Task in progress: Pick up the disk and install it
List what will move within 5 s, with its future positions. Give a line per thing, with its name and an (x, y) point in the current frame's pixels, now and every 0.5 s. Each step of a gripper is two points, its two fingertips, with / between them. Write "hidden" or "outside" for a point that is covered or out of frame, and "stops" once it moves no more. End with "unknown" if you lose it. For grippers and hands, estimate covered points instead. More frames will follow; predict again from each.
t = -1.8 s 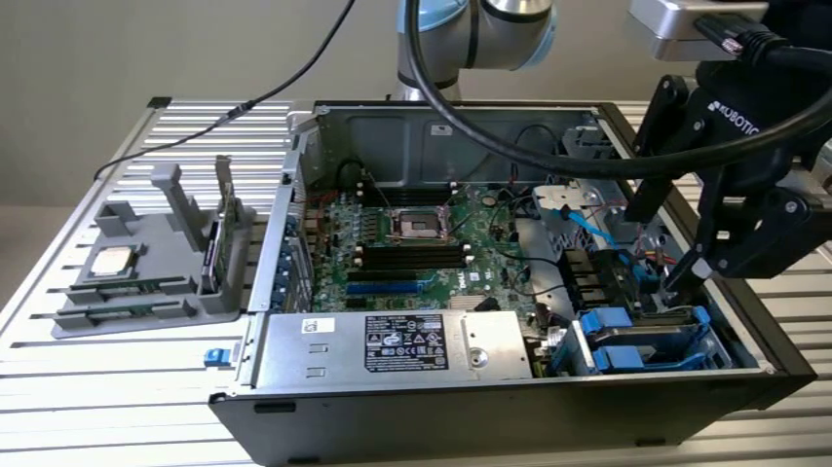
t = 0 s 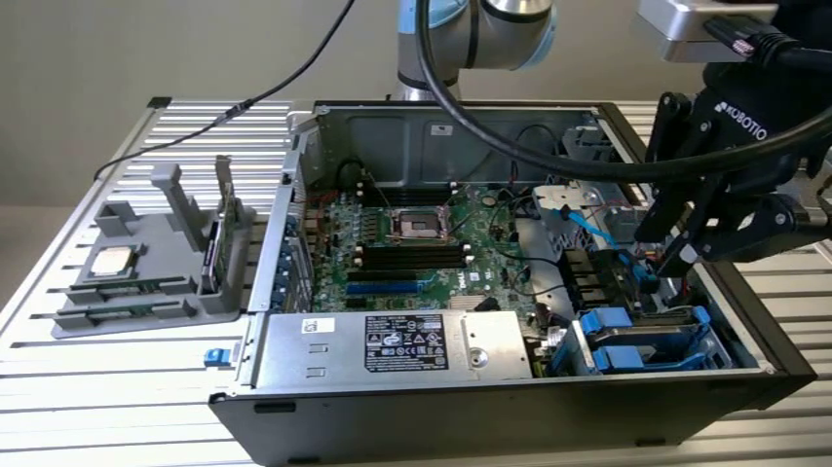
gripper: (647, 240)/(668, 274) (656, 252)/(665, 265) (662, 260)/(662, 261) (665, 264)/(665, 264) (667, 269)/(667, 270) (667, 275)/(667, 275) (665, 281)/(665, 281) (661, 287)/(661, 288) (657, 293)/(658, 294) (655, 299)/(655, 300) (653, 306)/(653, 306)

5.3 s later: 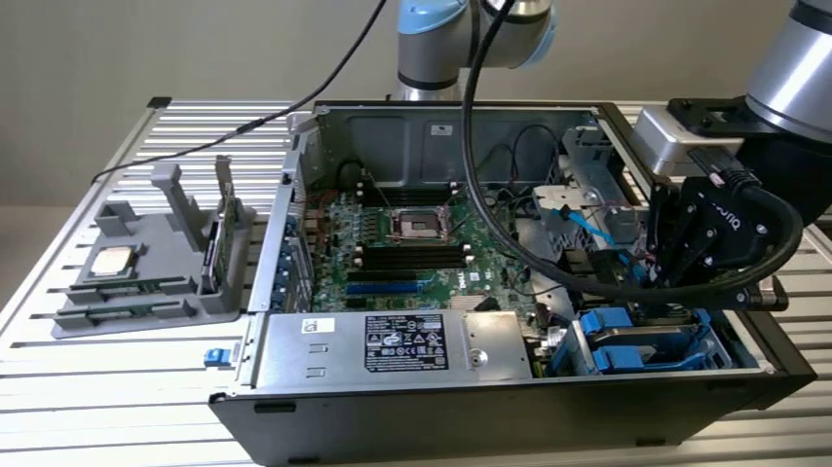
gripper: (652, 310)/(652, 310) (650, 315)/(651, 316) (649, 318)/(650, 318) (649, 318)/(649, 318) (648, 317)/(649, 318) (647, 319)/(647, 320) (645, 322)/(645, 322) (643, 324)/(643, 325) (642, 325)/(642, 326) (642, 323)/(642, 323) (645, 317)/(646, 318)

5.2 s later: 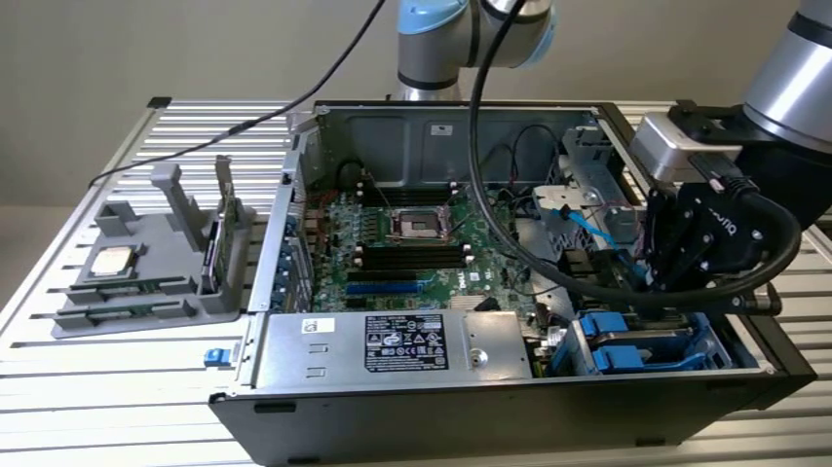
gripper: (647, 314)/(647, 315) (651, 307)/(652, 307) (656, 299)/(656, 300) (658, 296)/(658, 296) (660, 292)/(660, 293) (663, 287)/(663, 288) (666, 281)/(666, 282) (670, 274)/(671, 275) stops

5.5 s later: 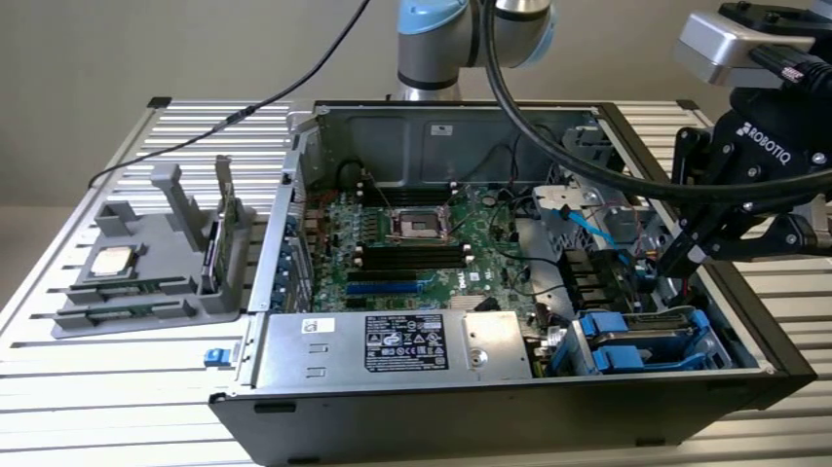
gripper: (672, 271)/(672, 272) (669, 267)/(670, 268) (662, 256)/(663, 257) (658, 250)/(658, 250) (657, 248)/(657, 248) (657, 247)/(658, 249) (657, 245)/(661, 251) (660, 244)/(664, 251) (661, 243)/(668, 253) (658, 233)/(679, 262) (655, 229)/(689, 268)

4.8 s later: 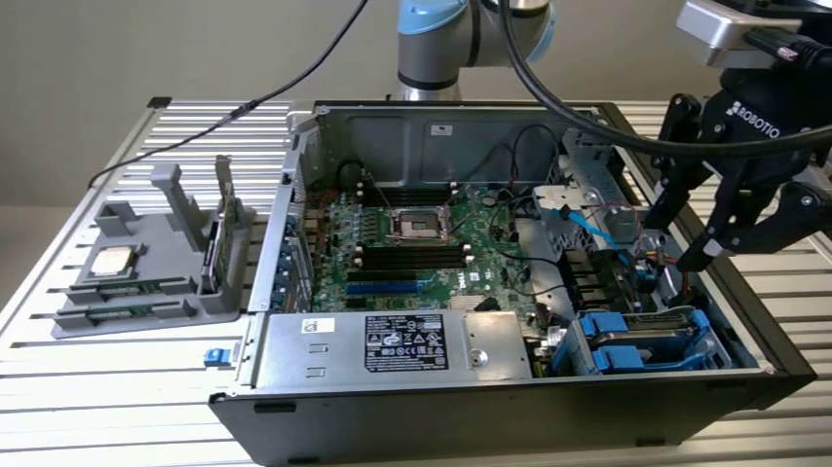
gripper: (656, 229)/(686, 266) (654, 231)/(691, 270) (654, 235)/(695, 273) (653, 238)/(699, 276) (653, 241)/(703, 277) (654, 244)/(706, 278) (653, 245)/(708, 277) (649, 244)/(703, 276) (646, 247)/(701, 277) stops

